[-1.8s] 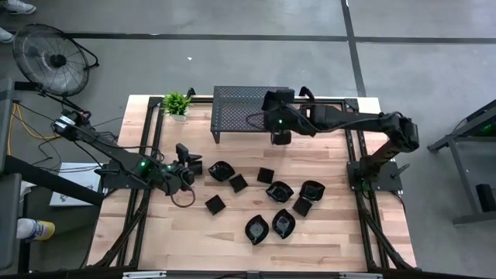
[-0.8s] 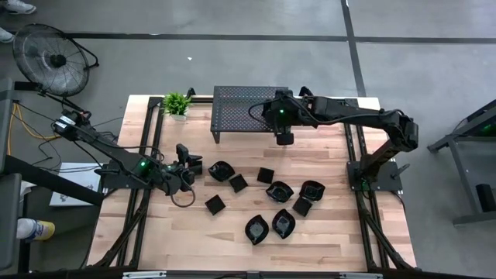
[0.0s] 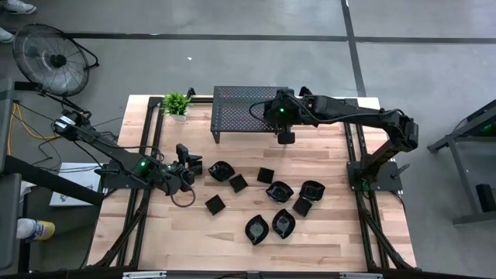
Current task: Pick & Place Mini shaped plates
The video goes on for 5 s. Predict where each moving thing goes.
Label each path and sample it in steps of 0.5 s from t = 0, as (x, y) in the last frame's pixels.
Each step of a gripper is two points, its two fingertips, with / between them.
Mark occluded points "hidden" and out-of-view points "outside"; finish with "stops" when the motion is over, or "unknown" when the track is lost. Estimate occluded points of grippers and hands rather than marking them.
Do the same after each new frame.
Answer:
robot's left gripper: (202, 157)/(202, 165) (202, 157)/(202, 165) (202, 157)/(202, 165) (202, 157)/(202, 166) (202, 158)/(202, 166) (202, 161)/(202, 170) (199, 164)/(199, 173) stops
robot's right gripper: (273, 118)/(273, 118) (274, 118)/(274, 118) (274, 119)/(274, 114) (283, 136)/(283, 133) (292, 176)/(292, 174) (293, 203)/(293, 201) (304, 215)/(303, 214) (309, 215)/(306, 209) stops

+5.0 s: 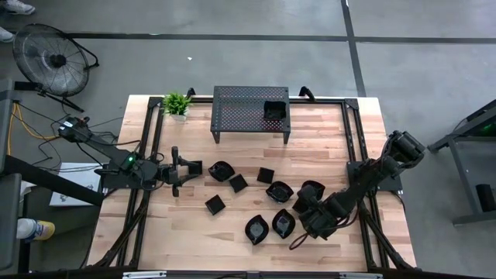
small black square dish: (302, 206) (301, 205) (300, 204) (298, 203) (283, 178) (268, 153) (253, 128) (249, 122) (248, 115) hidden hidden
robot's right gripper: (308, 214)/(305, 209) (308, 216)/(306, 213) (303, 215)/(303, 214) (300, 209)/(300, 209) (285, 194)/(285, 194) (254, 170)/(254, 170) (245, 132)/(245, 132) (241, 124)/(241, 124) (243, 116)/(243, 116) (248, 116)/(248, 116) (248, 119)/(248, 119)

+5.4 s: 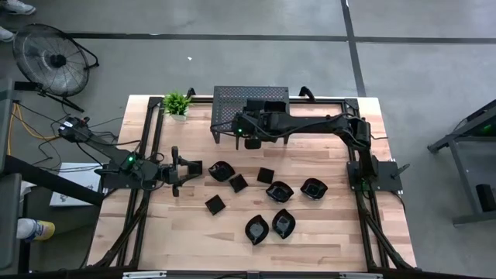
robot's right gripper: (248, 119)/(248, 119) (249, 119)/(249, 119) (248, 121)/(248, 120) (248, 121)/(248, 115) (248, 127)/(249, 121) (253, 157)/(253, 150) (253, 172)/(253, 167) (258, 180)/(258, 175) (260, 183)/(261, 178) (259, 189)/(261, 182) (263, 185)/(266, 177)

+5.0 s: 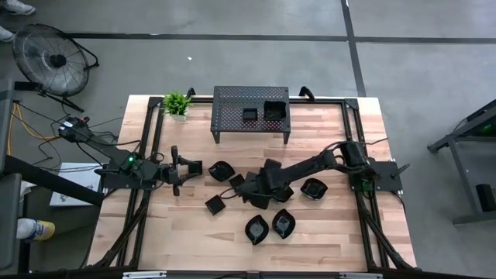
small black square dish: (266, 175) (266, 175) (266, 175) (266, 175) (266, 175) (265, 177) (256, 177) (244, 165) hidden hidden hidden
robot's right gripper: (263, 185)/(266, 177) (263, 186)/(265, 178) (263, 184)/(264, 178) (263, 183)/(264, 180) (263, 182)/(263, 182) (262, 183)/(262, 183) (256, 184)/(256, 184) (243, 171)/(243, 171) (241, 153)/(241, 152) (245, 135)/(245, 135) (248, 126)/(248, 126)

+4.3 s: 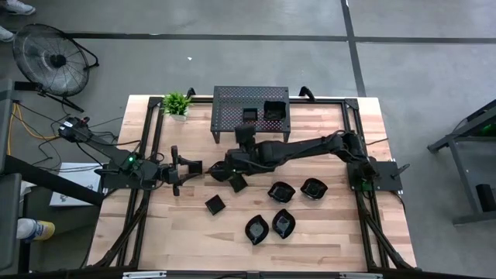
robot's right gripper: (243, 141)/(243, 141) (247, 130)/(247, 129) (251, 121)/(251, 121) (247, 118)/(247, 118) (247, 118)/(247, 118) (247, 119)/(247, 119) (249, 119)/(249, 119) (249, 119)/(249, 117) (248, 121)/(248, 118) (241, 148)/(241, 144) (237, 181)/(237, 177)

